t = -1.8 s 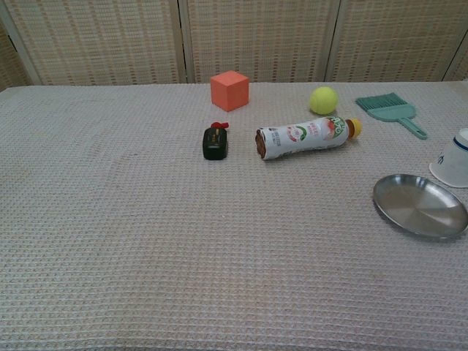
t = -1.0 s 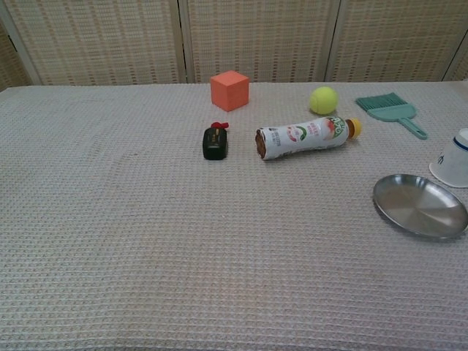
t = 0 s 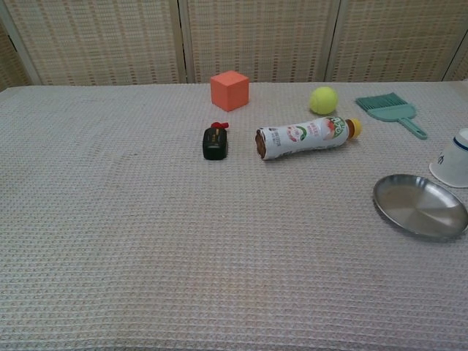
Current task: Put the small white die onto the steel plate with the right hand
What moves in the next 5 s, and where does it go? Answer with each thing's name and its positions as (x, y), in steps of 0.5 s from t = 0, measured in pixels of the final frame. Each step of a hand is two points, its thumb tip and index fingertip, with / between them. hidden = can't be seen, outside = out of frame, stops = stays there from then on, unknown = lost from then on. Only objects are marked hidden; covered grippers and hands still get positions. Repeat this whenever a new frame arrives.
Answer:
right hand: outside outside outside outside outside outside (467, 196)/(466, 189) (465, 184)/(456, 156) outside outside (467, 170)/(463, 127)

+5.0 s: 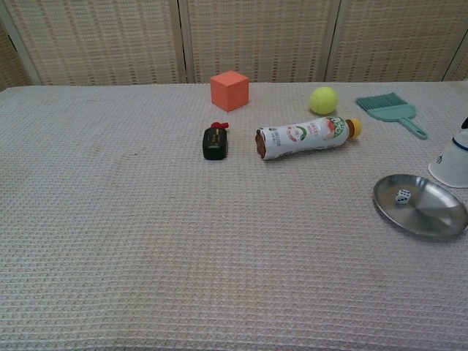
white paper cup: (457, 160) (453, 156) (454, 156) (456, 159) (458, 159) (459, 160) (466, 165) (449, 157) (429, 166) (419, 182) (418, 191)
right hand: (467, 170)/(463, 127) (464, 167)/(448, 128) (462, 166)/(441, 125) (461, 170)/(437, 128) (459, 173)/(437, 137) (461, 172)/(445, 146) (464, 173)/(457, 153) (446, 163)/(441, 142) (424, 171)/(417, 150) (411, 187)/(403, 167) (408, 197)/(400, 178)

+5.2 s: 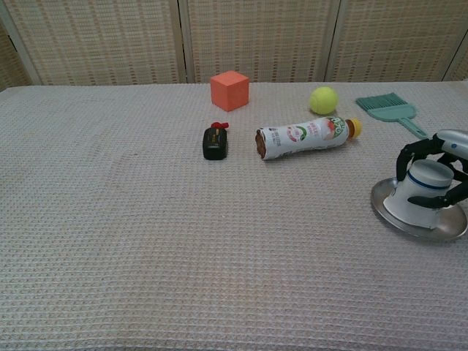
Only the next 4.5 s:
small white die: hidden hidden hidden hidden (425, 213) hidden (436, 213) stops
white paper cup: (420, 194) (435, 186) (437, 189) (442, 188) (439, 189) (434, 192) (455, 160) (464, 162) (458, 170) (456, 170)
round steel plate: (419, 208) (429, 201) (426, 210) (430, 208) (427, 210) stops
right hand: (409, 200)/(401, 180) (418, 192)/(412, 178) (418, 195)/(413, 182) (422, 195)/(418, 183) (418, 195)/(414, 183) (414, 195)/(410, 184) (438, 166)/(438, 153) (464, 163)/(458, 141) (467, 174)/(449, 136) outside

